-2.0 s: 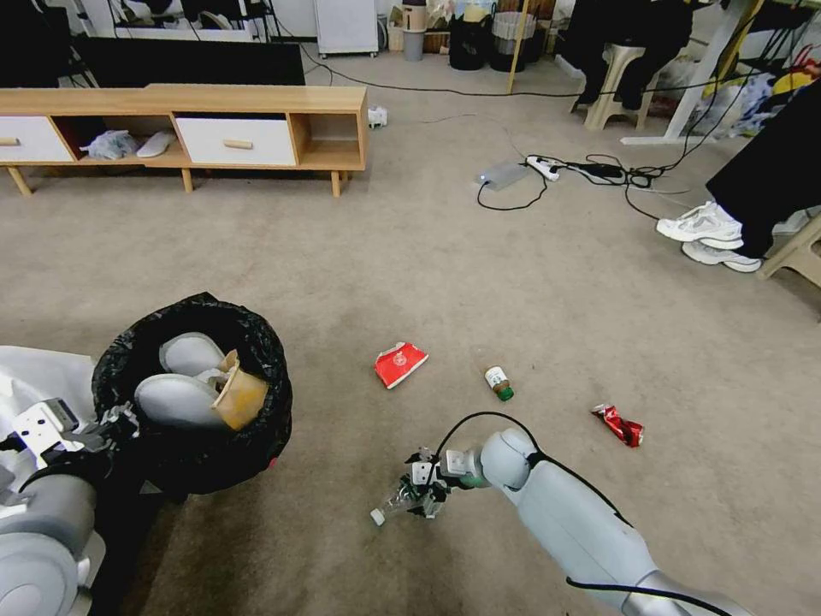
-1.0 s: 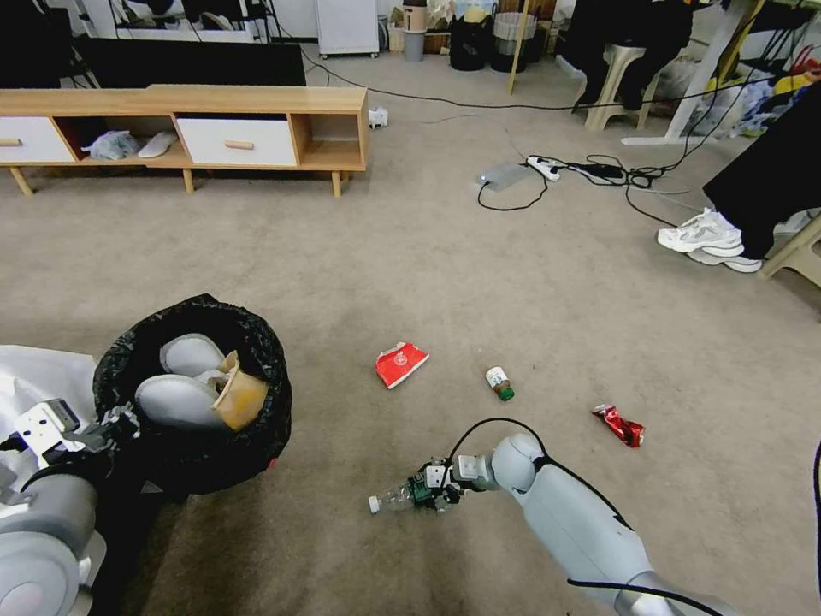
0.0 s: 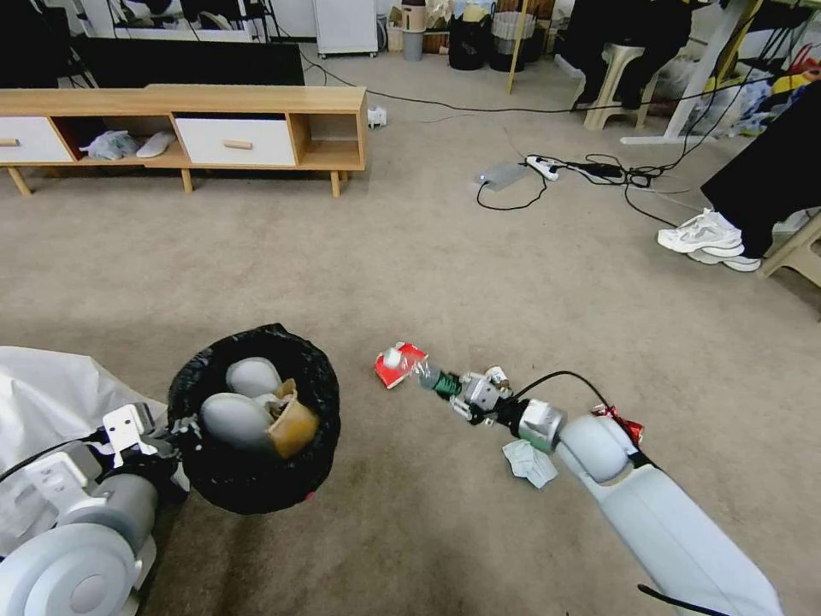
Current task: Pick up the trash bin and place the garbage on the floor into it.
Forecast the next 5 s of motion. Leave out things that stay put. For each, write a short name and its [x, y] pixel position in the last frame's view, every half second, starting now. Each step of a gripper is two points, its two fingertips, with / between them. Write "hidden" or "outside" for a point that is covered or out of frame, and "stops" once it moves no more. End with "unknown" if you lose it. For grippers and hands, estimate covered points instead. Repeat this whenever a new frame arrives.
trash bin with black liner: [254, 420] [300, 434] [346, 448] [356, 449] [356, 446] [357, 444] [325, 423] [290, 405] [240, 397] stops
water bottle with green label: [425, 375] [394, 355] [364, 336] [355, 352] [350, 377] [346, 402] [311, 384] [272, 368] [218, 363] stops
light blue face mask: [530, 463] [530, 463] [530, 463] [530, 463] [530, 463] [530, 463] [530, 463] [530, 463] [530, 463] [532, 478] [536, 494]
crushed red can: [618, 425] [618, 425] [618, 425] [618, 425] [618, 425] [618, 425] [618, 425] [618, 425] [618, 425] [622, 437] [630, 451]
small clear bottle with green cap: [495, 375] [495, 375] [495, 375] [495, 375] [495, 375] [495, 375] [495, 375] [495, 375] [495, 375] [496, 384] [498, 396]
robot's left gripper: [193, 412]/[195, 411] [241, 425]/[243, 424] [293, 429]/[295, 429] [311, 424]/[313, 423] [308, 420]/[310, 419] [301, 417]/[303, 417] [286, 410]/[288, 409] [233, 392]/[235, 390] [174, 393]/[176, 392] stops
robot's right gripper: [438, 377]/[432, 387] [417, 323]/[409, 336] [371, 335]/[363, 349] [350, 364]/[343, 379] [358, 372]/[345, 400] [374, 354]/[348, 417] [399, 333]/[368, 395] [550, 270]/[495, 284] [692, 282]/[620, 281] [722, 290]/[646, 287] [719, 289]/[643, 287]

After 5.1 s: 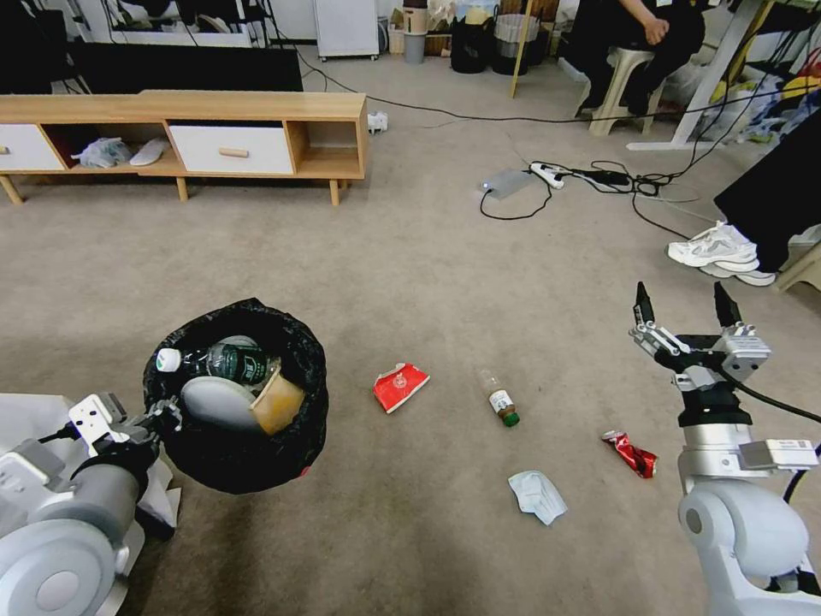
trash bin with black liner: [235, 395] [233, 395] [233, 394] [233, 393] [232, 393] [232, 393] [233, 393] [238, 395] [245, 398] [317, 436] [381, 465]
water bottle with green label: [213, 363] [210, 361] [210, 360] [209, 360] [209, 359] [209, 359] [211, 359] [216, 361] [224, 363] [298, 393] [362, 416]
light blue face mask: [538, 497] [538, 497] [538, 497] [538, 497] [538, 497] [538, 496] [538, 495] [535, 477] [531, 448] [476, 340] [427, 346]
robot's left gripper: [173, 395]/[176, 393] [171, 393]/[173, 391] [172, 392]/[174, 390] [169, 391]/[171, 389] [170, 390]/[173, 388] [170, 390]/[172, 389] [169, 390]/[171, 389] [172, 389]/[174, 387] [188, 391]/[190, 390] [254, 415]/[256, 414] [322, 433]/[324, 433]
robot's right gripper: [718, 288]/[642, 287] [651, 329]/[586, 336] [581, 420]/[531, 429] [556, 462]/[511, 470] [583, 473]/[537, 478] [554, 490]/[516, 495] [548, 494]/[524, 497] [543, 498]/[543, 499] [530, 449]/[530, 449] [476, 350]/[476, 351] [423, 359]/[422, 360]

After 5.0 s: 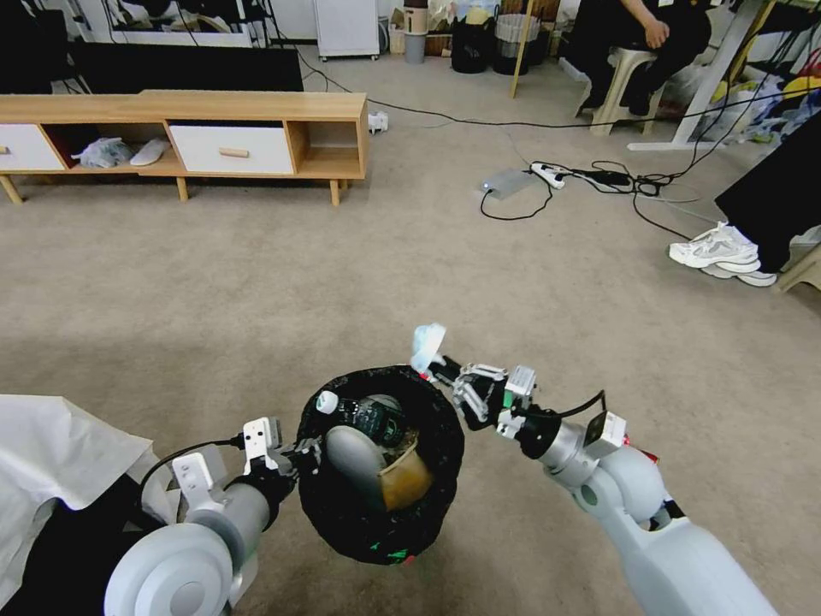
trash bin with black liner: [381, 465] [391, 463] [391, 465] [391, 466] [390, 467] [368, 449] [335, 422] [329, 420] stops
water bottle with green label: [362, 416] [376, 412] [376, 412] [376, 413] [375, 413] [352, 400] [316, 381] [310, 379] stops
light blue face mask: [427, 346] [399, 398] [400, 408] [401, 419] [401, 425] [378, 409] [342, 385] [337, 382] stops
robot's left gripper: [322, 433]/[324, 433] [335, 428]/[337, 428] [332, 428]/[334, 427] [334, 431]/[336, 431] [334, 432]/[336, 431] [307, 418]/[309, 417] [275, 403]/[277, 402] [269, 401]/[271, 400] stops
robot's right gripper: [423, 359]/[422, 360] [399, 412]/[398, 413] [405, 408]/[396, 437] [420, 382]/[400, 444] [428, 384]/[408, 455] [467, 331]/[430, 384] [653, 319]/[588, 319] [688, 398]/[625, 401] [637, 422]/[589, 434] [638, 431]/[596, 449] [655, 444]/[614, 462]

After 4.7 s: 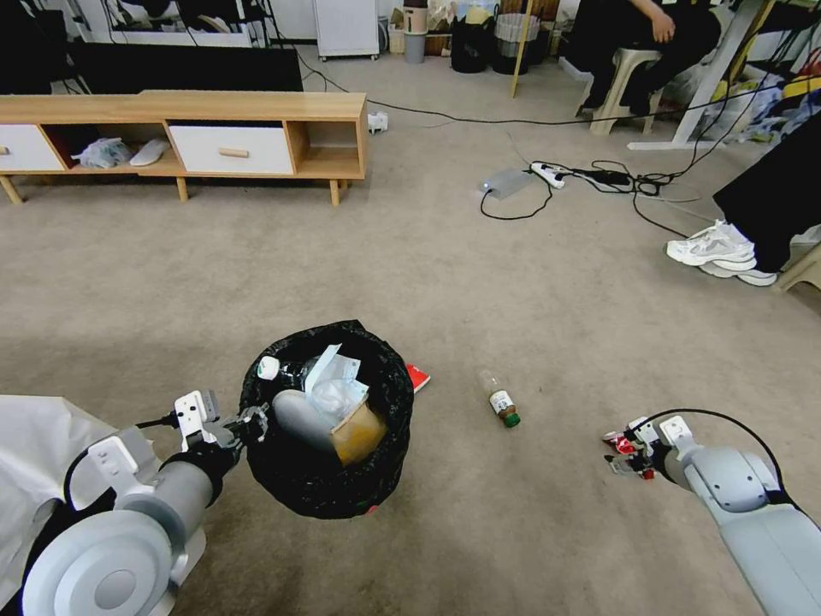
trash bin with black liner: [327, 420] [327, 420] [326, 420] [326, 421] [322, 421] [323, 421] [333, 430] [355, 459] [380, 465] [405, 471] [402, 469]
water bottle with green label: [308, 377] [308, 377] [307, 378] [307, 379] [304, 379] [305, 379] [317, 388] [339, 411] [362, 414] [385, 417] [385, 412]
light blue face mask: [335, 382] [335, 382] [334, 382] [333, 382] [331, 384] [332, 384] [343, 394] [363, 421] [388, 426] [412, 431] [409, 434]
crushed red can: [631, 454] [631, 454] [631, 454] [631, 454] [630, 453] [631, 447] [618, 406] [572, 336] [505, 351] [438, 365] [429, 392]
robot's left gripper: [267, 400]/[269, 399] [266, 400]/[268, 399] [265, 401]/[267, 400] [265, 401]/[267, 400] [263, 401]/[265, 400] [264, 400]/[266, 399] [275, 408]/[277, 407] [297, 430]/[299, 430] [337, 443]/[339, 443] [349, 433]/[351, 433] [343, 425]/[345, 424]
robot's right gripper: [646, 436]/[605, 455] [658, 449]/[617, 466] [653, 451]/[614, 467] [659, 452]/[620, 467] [658, 456]/[630, 466] [653, 453]/[635, 460] [626, 406]/[615, 411] [578, 340]/[566, 347] [479, 310]/[470, 323] [424, 358]/[417, 374] [426, 386]/[421, 404]

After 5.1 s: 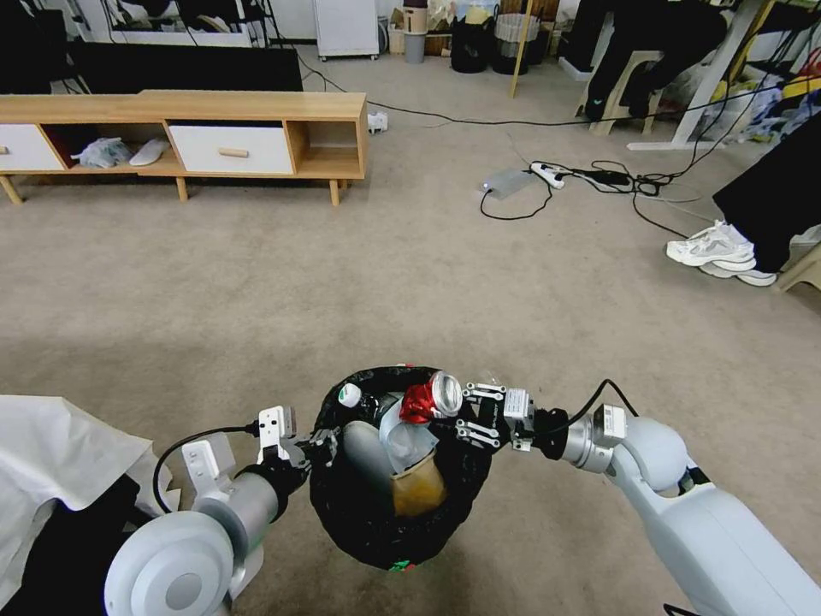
trash bin with black liner: [400, 468] [399, 470] [402, 471] [393, 461] [316, 404] [231, 366] [188, 344] [185, 343] [190, 343] [193, 346] [197, 348]
water bottle with green label: [384, 411] [385, 411] [386, 411] [376, 404] [298, 359] [208, 329] [162, 308] [160, 307] [164, 307] [169, 310] [173, 312]
light blue face mask: [407, 434] [407, 431] [410, 432] [403, 421] [326, 368] [243, 332] [202, 309] [199, 308] [204, 309] [208, 312] [213, 315]
crushed red can: [430, 398] [434, 412] [449, 411] [436, 397] [355, 340] [268, 300] [224, 273] [221, 272] [225, 272] [229, 276] [233, 279]
small clear bottle with green cap: [499, 398] [499, 398] [499, 398] hidden [499, 398] [499, 398] [502, 413] [510, 452] [528, 537] [534, 563] [535, 565]
robot's left gripper: [340, 423]/[342, 422] [339, 422]/[341, 421] [341, 423]/[343, 422] [339, 423]/[342, 422] [288, 392]/[290, 391] [168, 357]/[170, 355] [120, 333]/[121, 332] [118, 336]/[120, 334] [126, 337]/[127, 336] [130, 340]/[131, 339] [136, 342]/[137, 340]
robot's right gripper: [427, 393]/[423, 411] [431, 394]/[424, 427] [441, 381]/[429, 449] [441, 378]/[429, 448] [514, 274]/[473, 309] [619, 266]/[560, 277] [619, 276]/[561, 287] [618, 276]/[560, 288] [618, 278]/[560, 290] [619, 293]/[560, 303] [611, 369]/[552, 378]

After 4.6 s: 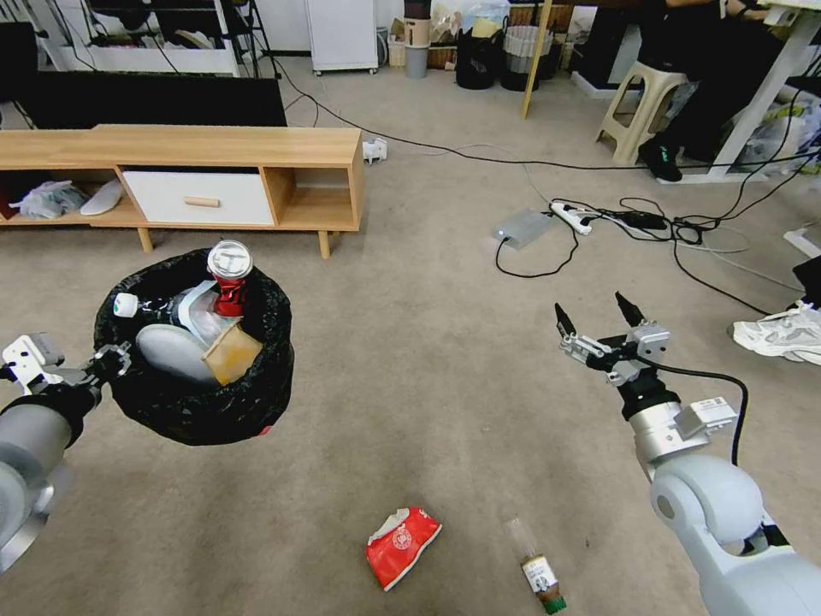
trash bin with black liner: [194, 346] [198, 349] [202, 351] [207, 353] [207, 356] [207, 358] [207, 358] [207, 359] [215, 362] [242, 381] [290, 409]
water bottle with green label: [169, 311] [174, 312] [179, 314] [183, 316] [183, 319] [183, 321] [183, 321] [184, 322] [194, 325] [223, 342] [273, 368]
light blue face mask: [209, 313] [213, 315] [218, 317] [222, 320] [222, 323] [222, 325] [222, 325] [222, 326] [230, 329] [257, 346] [301, 372]
crushed red can: [230, 277] [234, 279] [239, 281] [244, 284] [244, 288] [244, 290] [244, 290] [244, 292] [253, 296] [280, 316] [326, 345]
small clear bottle with green cap: [535, 565] [535, 565] [535, 565] [535, 565] [535, 565] [535, 565] [535, 565] [531, 563] [531, 565] [525, 535] [496, 439]
robot's left gripper: [130, 340]/[132, 339] [139, 342]/[140, 341] [145, 342]/[147, 341] [146, 346]/[147, 345] [144, 349]/[146, 348] [144, 350]/[146, 349] [144, 350]/[146, 349] [144, 351]/[146, 350] [156, 354]/[158, 353] [164, 357]/[166, 355] [235, 391]/[237, 390]
robot's right gripper: [618, 300]/[558, 310] [607, 381]/[549, 391] [586, 441]/[535, 456] [562, 505]/[515, 523] [549, 535]/[504, 555] [552, 549]/[507, 568] [559, 542]/[515, 558] [542, 545]/[510, 556] [529, 549]/[512, 555] [524, 538]/[512, 543] [497, 399]/[484, 404]

